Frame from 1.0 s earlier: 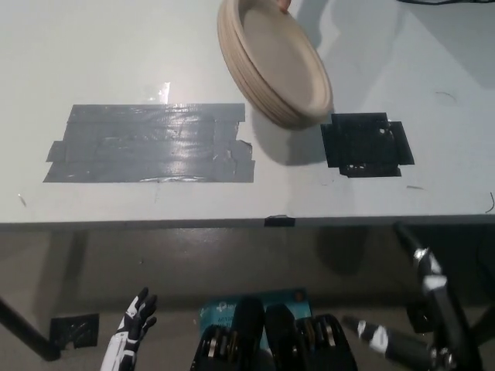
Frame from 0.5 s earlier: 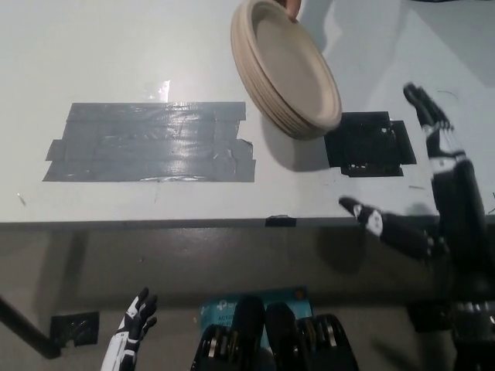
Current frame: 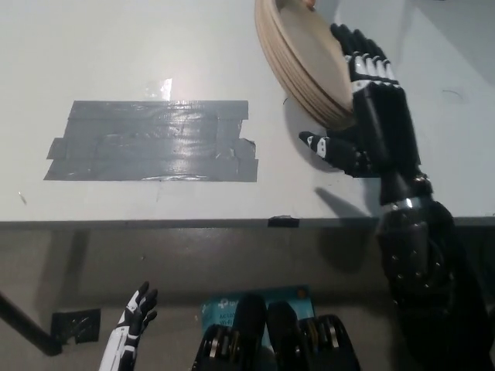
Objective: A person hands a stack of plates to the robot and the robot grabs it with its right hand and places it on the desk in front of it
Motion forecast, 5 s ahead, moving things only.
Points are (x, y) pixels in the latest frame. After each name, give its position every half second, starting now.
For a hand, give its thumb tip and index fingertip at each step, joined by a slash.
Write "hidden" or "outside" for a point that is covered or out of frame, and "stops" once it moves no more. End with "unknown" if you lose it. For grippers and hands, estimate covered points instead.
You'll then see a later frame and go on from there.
stack of beige paper plates: (308, 57) (288, 61) (282, 43) (285, 37) (292, 43) (292, 65) (317, 66) (347, 11) (377, 12) (376, 44) (362, 110)
left robot hand: (134, 312)/(147, 282) (133, 311)/(146, 281) (133, 310)/(146, 280) (133, 308)/(146, 277) (134, 305)/(146, 274) (134, 305)/(147, 274) (134, 302)/(147, 271) (133, 299)/(146, 268) (132, 298)/(145, 268) (131, 297)/(143, 267) (130, 294)/(142, 263)
right robot hand: (300, 135)/(333, 26) (264, 123)/(305, 26) (255, 106)/(294, 22) (261, 98)/(285, 31) (246, 92)/(271, 9) (283, 108)/(283, 65) (306, 104)/(312, 67) (313, 58)/(325, 4) outside (374, 95)/(369, 36) (363, 151)/(354, 107)
human hand: (311, 8)/(288, 5) (302, 15)/(275, 8) outside outside outside (281, 10)/(254, 11) (317, 15)/(278, 11) outside outside outside outside

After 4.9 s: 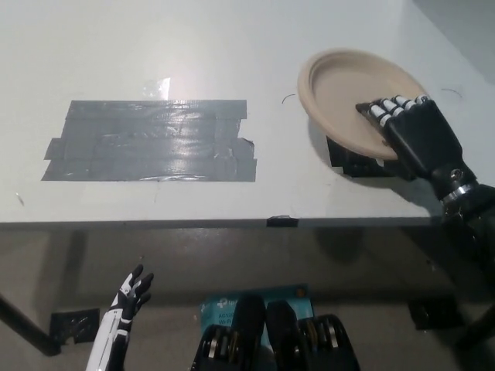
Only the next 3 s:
stack of beige paper plates: (365, 104) (352, 131) (343, 137) (338, 140) (338, 140) (338, 140) (332, 141)
left robot hand: (130, 295)/(142, 264) (131, 289)/(142, 259) (132, 287)/(143, 258) (134, 284)/(144, 254) (137, 272)/(147, 242) (142, 249)/(152, 221) (144, 262)/(154, 235)
right robot hand: (365, 148)/(357, 107) (353, 161)/(345, 109) (345, 176)/(334, 114) (338, 195)/(328, 122) (337, 187)/(335, 101) (392, 163)/(410, 45) (402, 301)/(418, 176)

